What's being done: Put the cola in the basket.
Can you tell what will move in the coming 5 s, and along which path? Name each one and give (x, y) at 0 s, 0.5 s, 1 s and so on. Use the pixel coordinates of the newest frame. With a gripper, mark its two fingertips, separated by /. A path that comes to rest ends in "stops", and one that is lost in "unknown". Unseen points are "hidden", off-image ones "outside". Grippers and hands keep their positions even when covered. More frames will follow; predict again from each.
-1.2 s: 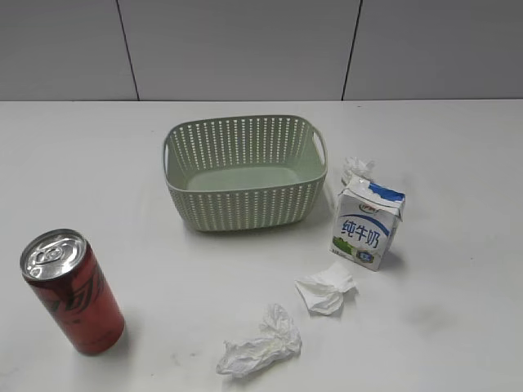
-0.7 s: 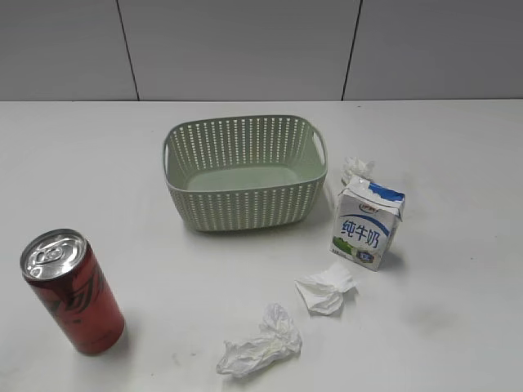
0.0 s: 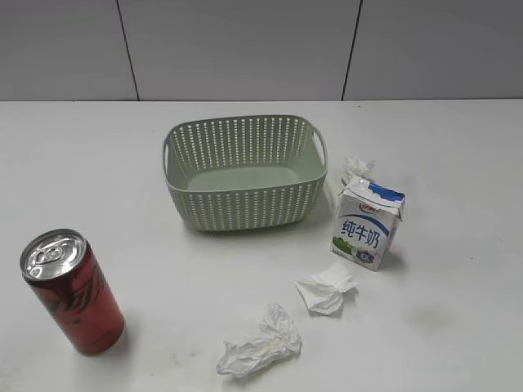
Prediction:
red cola can: (74, 292) (74, 292) (74, 292) (74, 292) (74, 292) (73, 292) (85, 210) (132, 108) (190, 101) (243, 138) (250, 148)
robot's left gripper: outside outside outside (20, 253)/(54, 299) (45, 266)/(78, 308) (50, 275)/(76, 310) (63, 191)/(93, 222) (117, 67)/(152, 89) (192, 57)/(224, 77) (235, 118)/(261, 139) (238, 128)/(268, 150)

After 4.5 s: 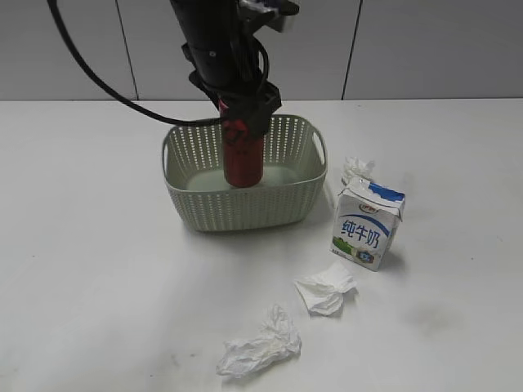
red cola can: (243, 137) (250, 147) (253, 152) stops
robot's left gripper: (234, 117)/(261, 138) (238, 128)/(267, 149) (222, 95)/(259, 115) (41, 1)/(89, 13) outside outside outside outside stops

